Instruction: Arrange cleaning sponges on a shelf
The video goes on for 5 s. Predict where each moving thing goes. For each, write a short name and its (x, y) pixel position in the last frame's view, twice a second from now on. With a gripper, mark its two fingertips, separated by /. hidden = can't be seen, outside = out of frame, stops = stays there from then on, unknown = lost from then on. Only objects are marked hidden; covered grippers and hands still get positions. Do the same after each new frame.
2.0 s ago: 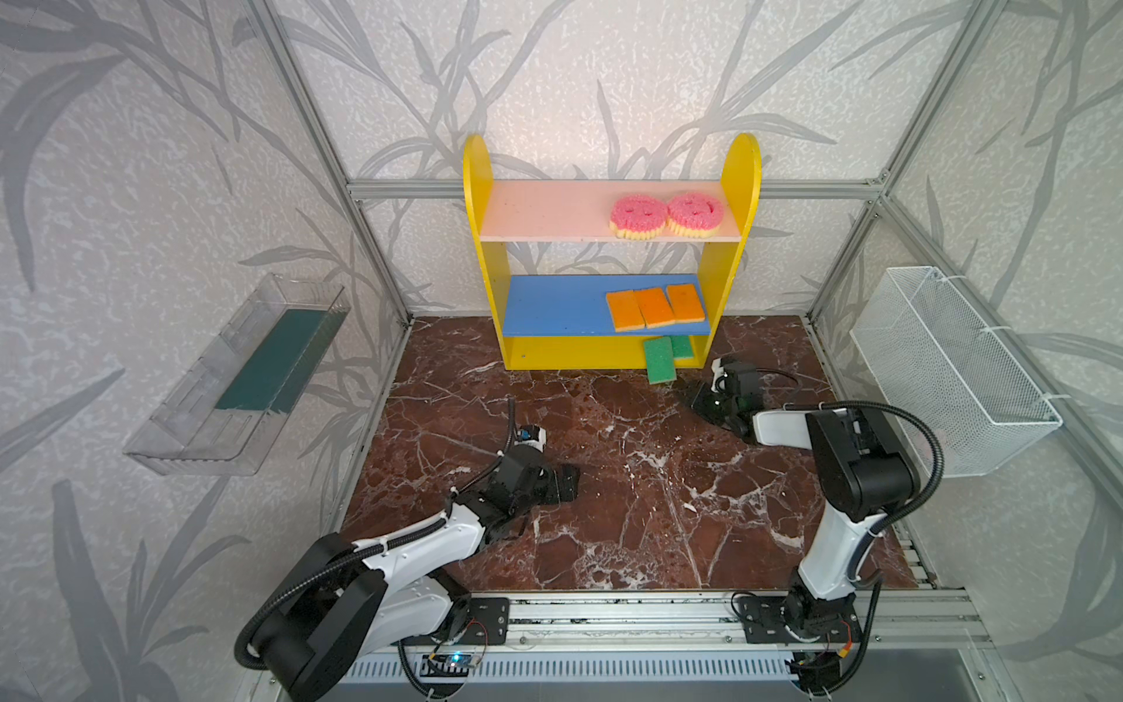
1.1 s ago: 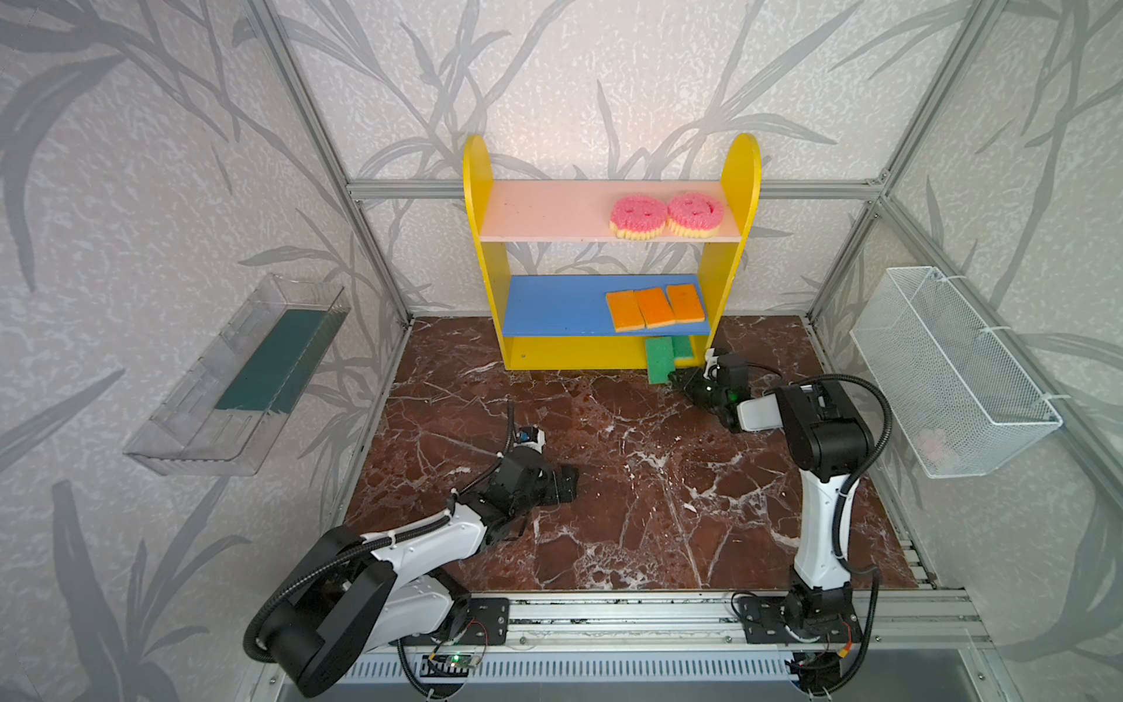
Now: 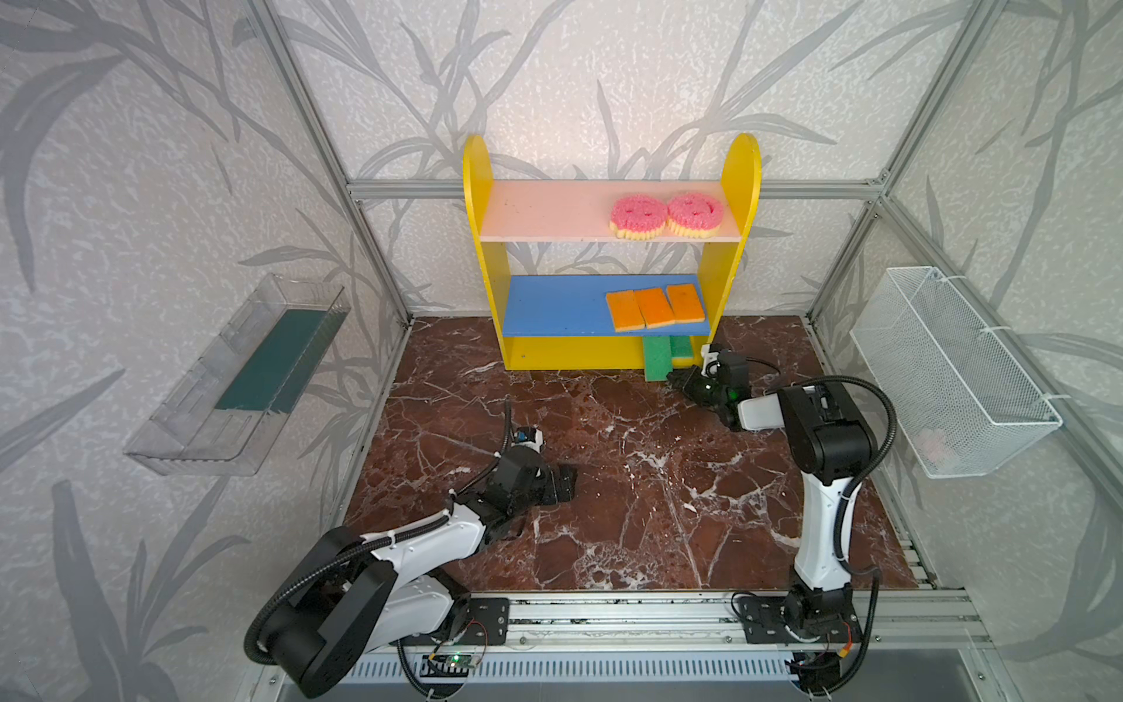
green sponge: (658, 358) (650, 355) (645, 352) (649, 350) (651, 351) (657, 354) (659, 356) (658, 361) (658, 369) (653, 378) (652, 387)
robot's right gripper: (667, 376)/(668, 376) (663, 365)/(664, 366) (657, 367)/(658, 368) (659, 364)/(659, 365) (661, 363)/(663, 365) (657, 359)/(669, 371) (654, 363)/(670, 377) (644, 369)/(668, 378) (637, 392)/(668, 395) (637, 391)/(674, 387) (640, 411)/(676, 403)

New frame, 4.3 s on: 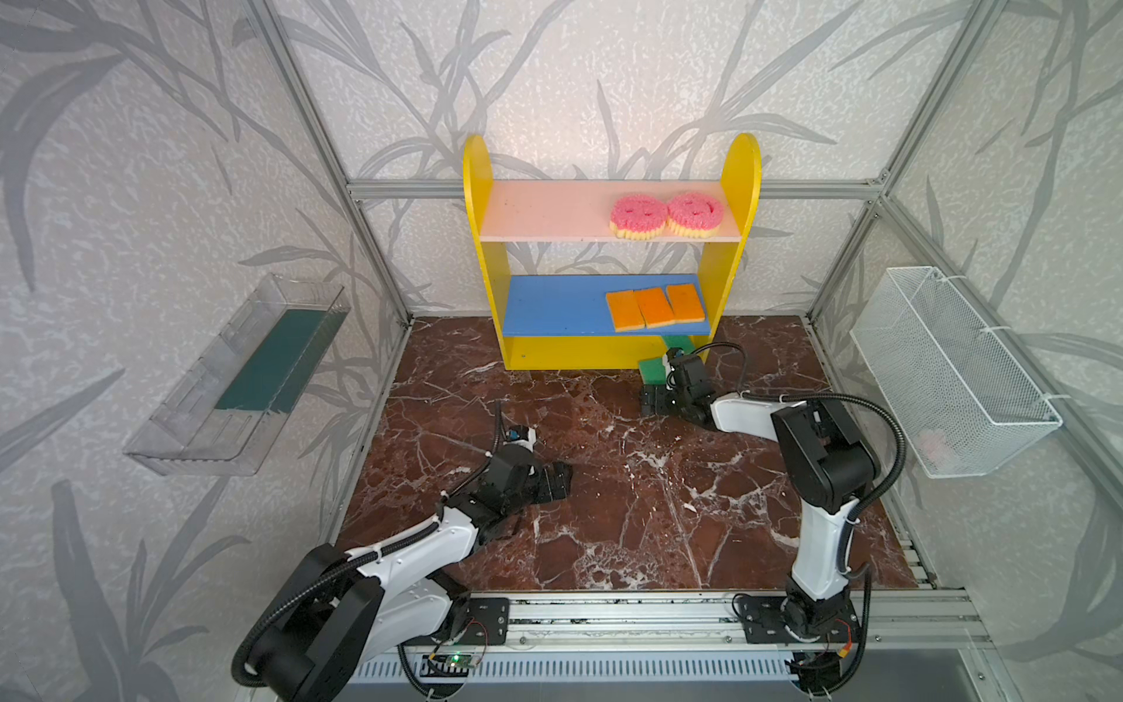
green sponge: (654, 376) (651, 381) (653, 397) (660, 412) (658, 417) (653, 415) (656, 414) (655, 411) (651, 387) (647, 362) (654, 356)
robot's left gripper: (533, 475)/(570, 470) (533, 475)/(571, 470) (537, 469)/(573, 465) (573, 439)/(600, 431) (618, 437)/(640, 430) (636, 436)/(650, 429) (647, 431)/(647, 431) (642, 428)/(642, 428) (642, 409)/(643, 409) (639, 375)/(639, 375) (644, 371)/(644, 371)
robot's right gripper: (639, 397)/(674, 396) (639, 408)/(676, 399) (641, 417)/(677, 411) (660, 416)/(686, 424) (655, 420)/(673, 438) (654, 415)/(668, 435) (654, 417)/(668, 437) (665, 417)/(687, 434) (672, 417)/(696, 434) (683, 413)/(707, 430) (684, 417)/(709, 434)

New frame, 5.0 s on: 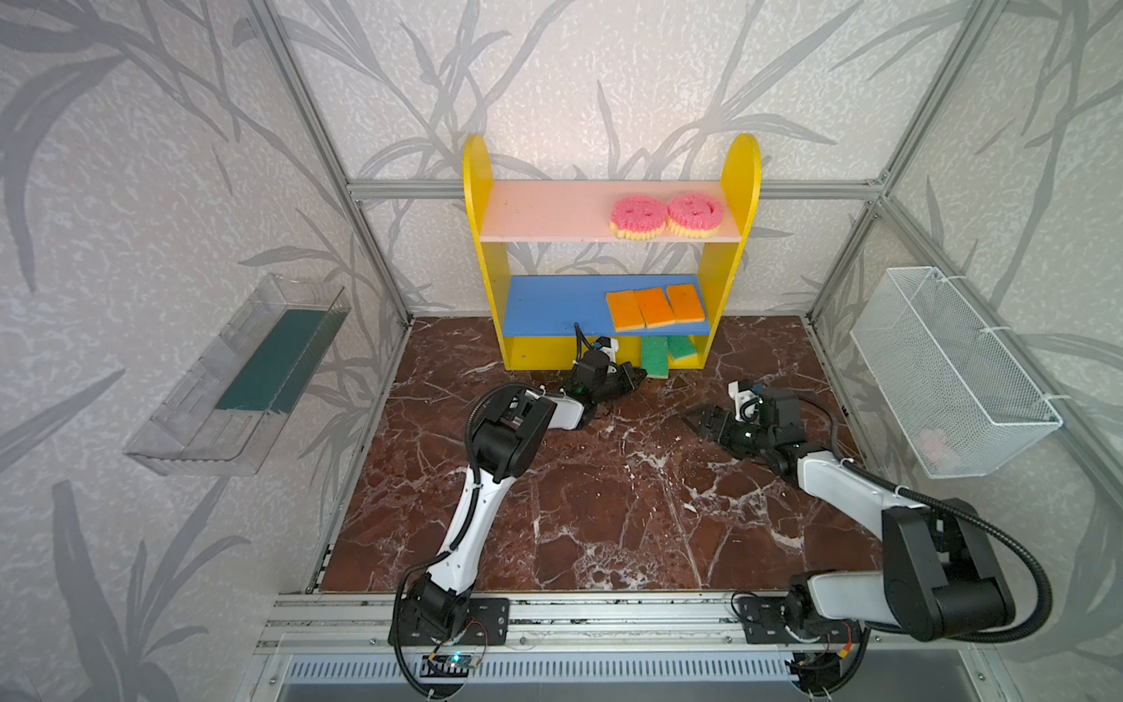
robot's left gripper: (644, 371)/(644, 371) (644, 362)/(647, 360) (635, 369)/(647, 361) (622, 383)/(636, 375) (593, 410)/(612, 403) (578, 421)/(599, 415) (576, 424)/(598, 418) (573, 422)/(595, 416) (521, 412)/(554, 402) (456, 426)/(501, 411) (433, 417)/(477, 406)
robot's right gripper: (684, 417)/(709, 434) (684, 419)/(709, 435) (684, 420)/(709, 437) (690, 430)/(691, 430) (662, 400)/(662, 401) (647, 373)/(648, 374) (649, 369)/(650, 370) (654, 387)/(655, 387) (684, 398)/(690, 400) (722, 422)/(767, 425) (725, 424)/(770, 420)

